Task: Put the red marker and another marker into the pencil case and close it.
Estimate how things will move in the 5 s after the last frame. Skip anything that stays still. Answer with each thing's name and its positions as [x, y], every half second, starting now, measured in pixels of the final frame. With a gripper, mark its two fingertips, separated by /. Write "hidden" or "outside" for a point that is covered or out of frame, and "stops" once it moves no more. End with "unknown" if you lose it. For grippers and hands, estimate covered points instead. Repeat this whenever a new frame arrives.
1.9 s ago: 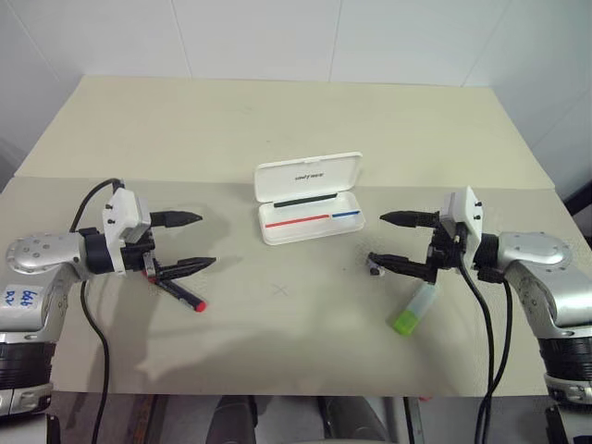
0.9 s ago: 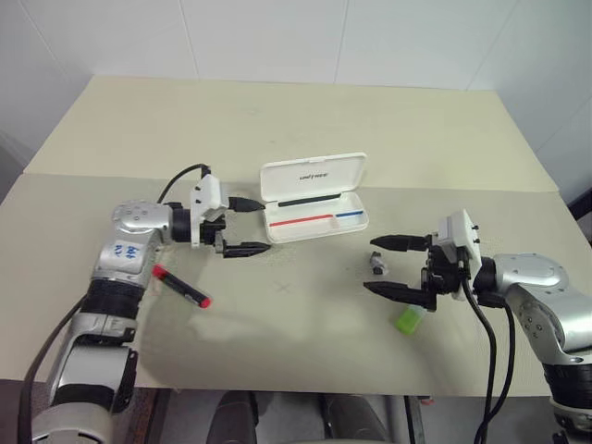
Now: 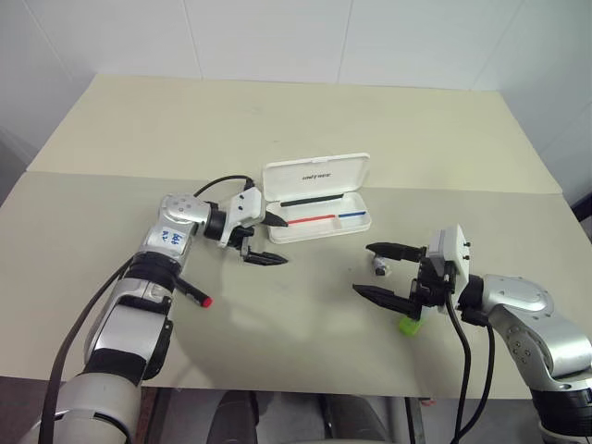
white pencil case: [316, 199] [316, 199] [322, 197] [307, 208] [305, 238] [307, 265] [307, 284] [302, 285] stops
left gripper: [289, 225]/[288, 261] [294, 230]/[290, 265] [292, 228]/[293, 239] [274, 244]/[275, 250] [270, 276]/[271, 282] [271, 302]/[271, 307] [270, 320]/[269, 325] [266, 321]/[265, 331] [265, 313]/[262, 355] [271, 282]/[279, 333] [217, 250]/[239, 298]
right gripper: [365, 246]/[352, 286] [366, 244]/[352, 285] [371, 234]/[357, 273] [393, 238]/[385, 281] [401, 235]/[396, 278] [408, 234]/[403, 277] [414, 234]/[409, 277] [416, 233]/[409, 275] [417, 232]/[410, 274] [416, 236]/[410, 277] [415, 230]/[412, 269]

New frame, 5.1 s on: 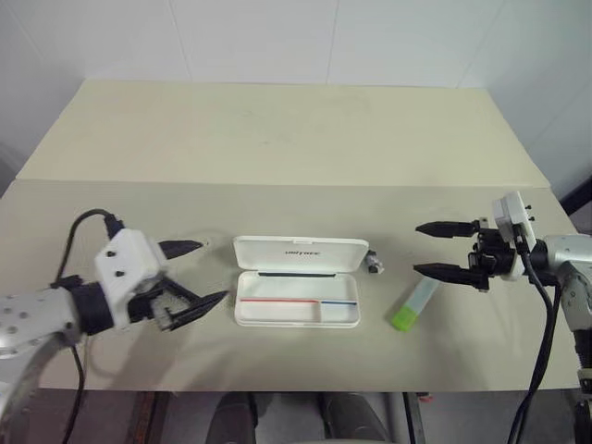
red and black marker: [175, 289] [176, 289] [173, 291] [178, 290] [182, 239] [240, 248] [297, 258] [331, 278] [324, 282] [317, 285] [313, 280]
left gripper: [204, 244]/[228, 291] [165, 271]/[166, 318] [179, 275]/[172, 307] [179, 284]/[176, 294] [185, 232]/[184, 243] [239, 242]/[238, 255] [294, 252]/[293, 267] [325, 272]/[325, 287] [321, 278]/[320, 291] [317, 283]/[316, 295] [322, 279]/[318, 308]
right gripper: [414, 228]/[413, 266] [406, 230]/[404, 269] [413, 241]/[409, 281] [420, 237]/[418, 280] [401, 251]/[402, 301] [405, 255]/[404, 303] [409, 259]/[406, 306] [411, 262]/[407, 307] stops

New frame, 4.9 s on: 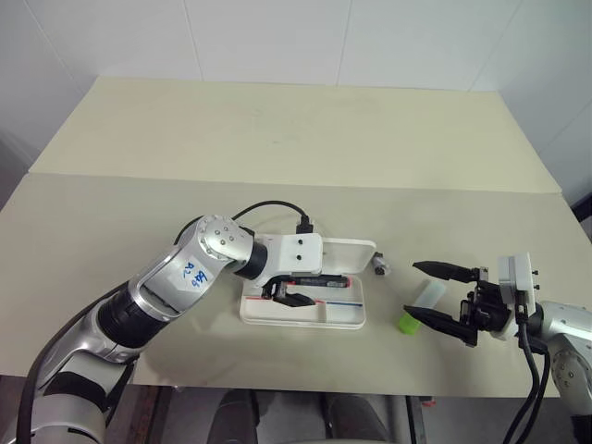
white pencil case: [304, 282] [304, 282] [304, 282] [302, 281] [300, 281] [299, 281] [299, 281] [299, 281] [299, 281] [294, 283] [290, 284]
red and black marker: [313, 280] [313, 280] [312, 280] [310, 280] [307, 280] [306, 280] [306, 280] [306, 280] [306, 280] [302, 281] [297, 282]
translucent green-capped highlighter: [422, 307] [422, 307] [421, 306] [419, 305] [416, 305] [420, 287] [427, 261] [418, 214] [333, 241] [281, 292] [261, 302]
left gripper: [316, 278]/[316, 302] [342, 283]/[326, 330] [325, 273]/[313, 330] [281, 267]/[275, 324] [259, 260]/[258, 317] [255, 253]/[255, 310] [254, 246]/[254, 303] [250, 236]/[252, 292] [225, 245]/[225, 299] [219, 251]/[223, 302] [216, 249]/[222, 301]
right gripper: [413, 265]/[403, 307] [417, 264]/[406, 304] [433, 263]/[428, 307] [407, 275]/[419, 321] [404, 284]/[423, 322] [415, 273]/[424, 298] [431, 251]/[431, 272] [428, 208]/[420, 228] [344, 232]/[339, 257] [292, 281]/[290, 302] [271, 294]/[271, 313]

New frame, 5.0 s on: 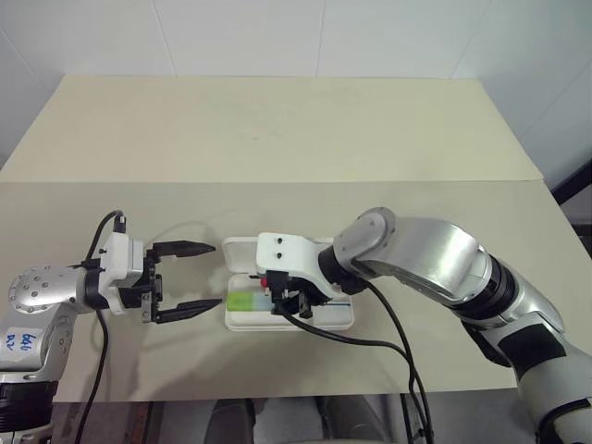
white pencil case: [290, 284] [288, 284] [286, 285] [286, 285] [288, 285] [290, 285] [293, 284] [296, 283] [307, 282] stops
red and black marker: [297, 282] [295, 283] [294, 283] [294, 283] [296, 283] [299, 283] [301, 282] [304, 282] [314, 280] stops
translucent green-capped highlighter: [261, 302] [261, 309] [261, 316] [266, 315] [268, 315] [271, 315] [274, 315] [277, 314] [289, 313] stops
left gripper: [216, 249]/[222, 301] [215, 248]/[221, 299] [213, 247]/[220, 298] [214, 246]/[221, 298] [218, 244]/[225, 297] [223, 243]/[229, 296] [224, 242]/[229, 294] stops
right gripper: [271, 294]/[271, 313] [270, 300]/[269, 320] [269, 306]/[268, 327] [288, 291]/[287, 328] [342, 266]/[338, 303] [396, 241]/[389, 278] [387, 242]/[374, 273] [374, 249]/[355, 276] [376, 250]/[356, 275] stops

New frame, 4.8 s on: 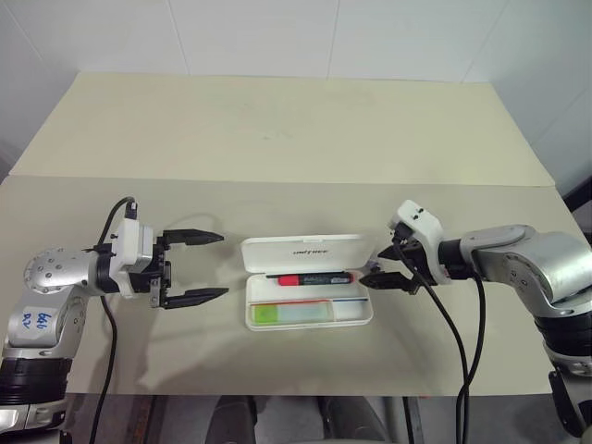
small grey and black eraser: [372, 265] [372, 265] [371, 264] [369, 260] [375, 247] [384, 216] [374, 168] [362, 227] [351, 286] [347, 309] [347, 309]
right gripper: [376, 255]/[358, 280] [381, 252]/[361, 276] [382, 250]/[361, 272] [377, 249]/[361, 267] [379, 244]/[370, 253] [389, 216]/[382, 223] [378, 169]/[371, 179] [368, 224]/[363, 236] [358, 279]/[356, 293] [351, 296]/[353, 322] [347, 282]/[355, 330]

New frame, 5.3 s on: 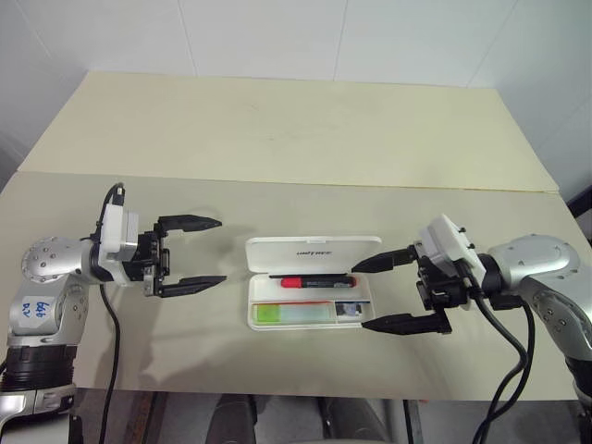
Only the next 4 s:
white pencil case: [312, 282] [312, 282] [312, 282] [315, 286] [316, 295] stops
left gripper: [223, 224]/[227, 277] [219, 200]/[220, 218] [251, 210]/[251, 218] [281, 232]/[280, 236] [292, 270]/[290, 274] [285, 294]/[282, 297] [286, 289]/[283, 292] [282, 258]/[279, 270] [240, 235]/[235, 282]
right gripper: [351, 269]/[361, 325] [380, 232]/[388, 288] [403, 226]/[411, 282] [435, 228]/[444, 285] [444, 242]/[455, 300] [439, 243]/[451, 305] [437, 237]/[448, 294] [438, 228]/[447, 282] [440, 209]/[446, 257]

